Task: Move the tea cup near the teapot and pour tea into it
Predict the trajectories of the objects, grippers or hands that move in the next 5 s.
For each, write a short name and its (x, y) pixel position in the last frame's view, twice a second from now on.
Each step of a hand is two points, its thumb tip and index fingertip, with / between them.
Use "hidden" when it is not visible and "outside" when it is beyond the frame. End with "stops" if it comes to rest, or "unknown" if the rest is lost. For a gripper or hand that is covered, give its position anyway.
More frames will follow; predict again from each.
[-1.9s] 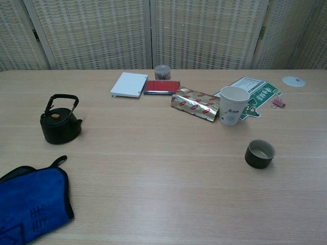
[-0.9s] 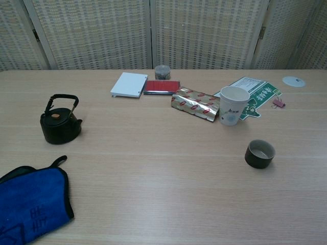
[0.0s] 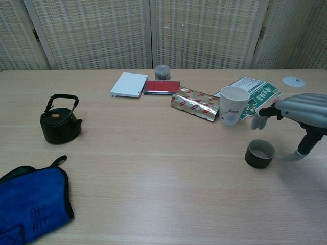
small dark tea cup: (260, 154) (260, 154) (259, 153) (236, 141) (188, 130) (157, 135) (141, 139) stops
right robot hand: (283, 158)/(252, 129) (276, 165)/(247, 138) (266, 163)/(247, 145) (244, 152)/(225, 133) (195, 140)/(177, 122) (166, 144)/(148, 128) (149, 147)/(132, 132) (152, 147)/(130, 129) (176, 122)/(152, 101) (252, 89)/(229, 62) outside

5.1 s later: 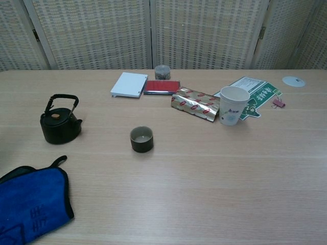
black teapot: (61, 122) (61, 122) (61, 122) (61, 123) (61, 124) (60, 124) (58, 127) (57, 128) (58, 127) (64, 121) (68, 115)
left robot hand: outside (22, 106)/(45, 70) (60, 87)/(59, 81) (72, 95)/(63, 94) (77, 95)/(65, 104) (68, 86)/(57, 98) (52, 95)/(50, 96) (38, 125)/(58, 96) (34, 135)/(62, 101) (44, 128)/(68, 96) (45, 121)/(68, 90)

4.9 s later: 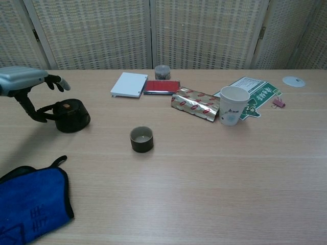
black teapot: (68, 115) (68, 115) (68, 115) (68, 115) (69, 116) (69, 117) (69, 119) (67, 121) (65, 124) (56, 127) (45, 114)
left robot hand: (46, 121)/(69, 89) (37, 125)/(61, 95) (34, 134)/(56, 109) (39, 136)/(59, 113) (41, 139)/(59, 117) (41, 144)/(57, 124) (42, 150)/(52, 132) (44, 151)/(41, 135) (64, 132)/(43, 125) (67, 105)/(38, 108) (60, 90)/(29, 87)

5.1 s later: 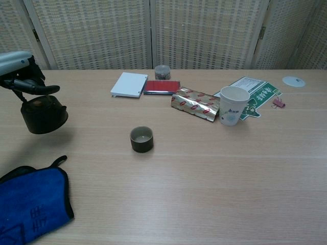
black teapot: (43, 111) (43, 107) (52, 107) (63, 108) (80, 109) (98, 109) (109, 108) (113, 107) (114, 105) stops
left robot hand: (59, 88)/(27, 83) (57, 83)/(21, 78) (64, 86)/(30, 78) (76, 90)/(43, 81) (95, 93)/(64, 84) (114, 97)/(85, 88) (128, 100)/(100, 91) (133, 103)/(106, 94) (135, 106)/(109, 98) (138, 109)/(113, 102) (137, 110)/(113, 104)

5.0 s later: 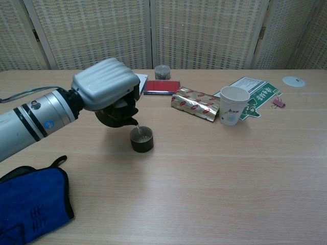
black teapot: (116, 106) (116, 106) (116, 106) (116, 106) (117, 104) (113, 102) (103, 101) (89, 105) (79, 113) (77, 121) (76, 125)
left robot hand: (137, 110)/(113, 104) (137, 110)/(114, 104) (137, 110)/(114, 104) (137, 109)/(114, 104) (138, 107)/(114, 100) (132, 95)/(106, 90) (115, 78)/(86, 78) (102, 73)/(69, 80) (94, 76)/(60, 91) (93, 87)/(59, 100) (94, 97)/(61, 107)

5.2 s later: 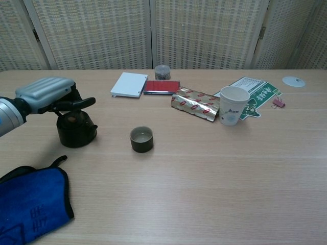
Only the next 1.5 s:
left robot hand: (95, 101)/(63, 110) (92, 88)/(81, 105) (55, 107)/(56, 88) outside

